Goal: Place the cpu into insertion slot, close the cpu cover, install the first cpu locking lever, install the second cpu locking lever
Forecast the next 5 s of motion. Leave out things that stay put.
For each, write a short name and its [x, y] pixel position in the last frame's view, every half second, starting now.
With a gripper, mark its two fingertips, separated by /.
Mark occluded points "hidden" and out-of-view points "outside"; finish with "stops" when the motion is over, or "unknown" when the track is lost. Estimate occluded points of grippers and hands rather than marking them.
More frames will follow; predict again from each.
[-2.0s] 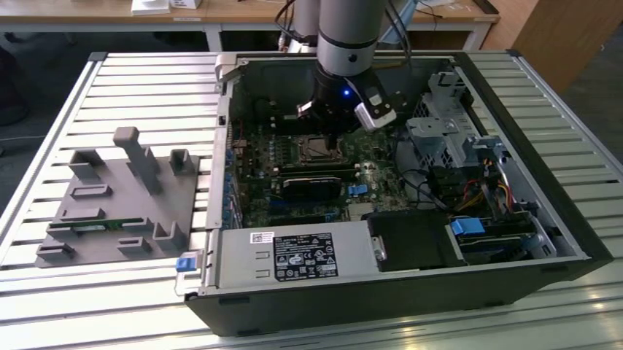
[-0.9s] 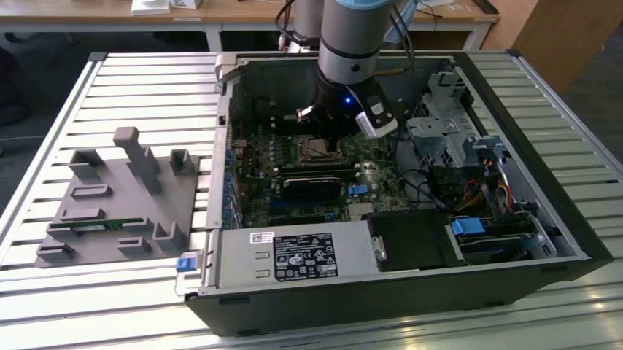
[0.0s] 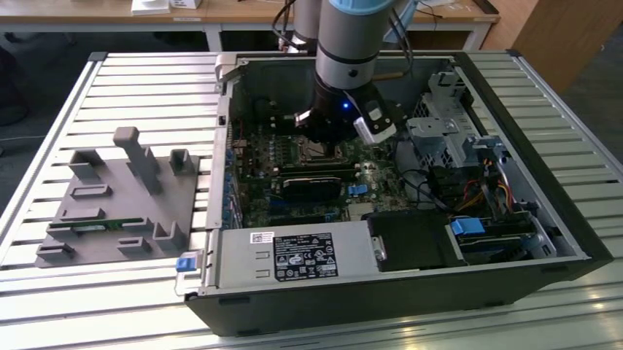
metal cpu locking lever: [319, 153] [314, 152] [311, 152] [308, 152] [307, 152] stops
gripper: [328, 158]/[327, 158] [320, 160]/[319, 160] [314, 161]/[313, 161] [313, 163]/[311, 164] [312, 165]/[311, 165] [312, 166]/[310, 166] [308, 168]/[306, 168] stops

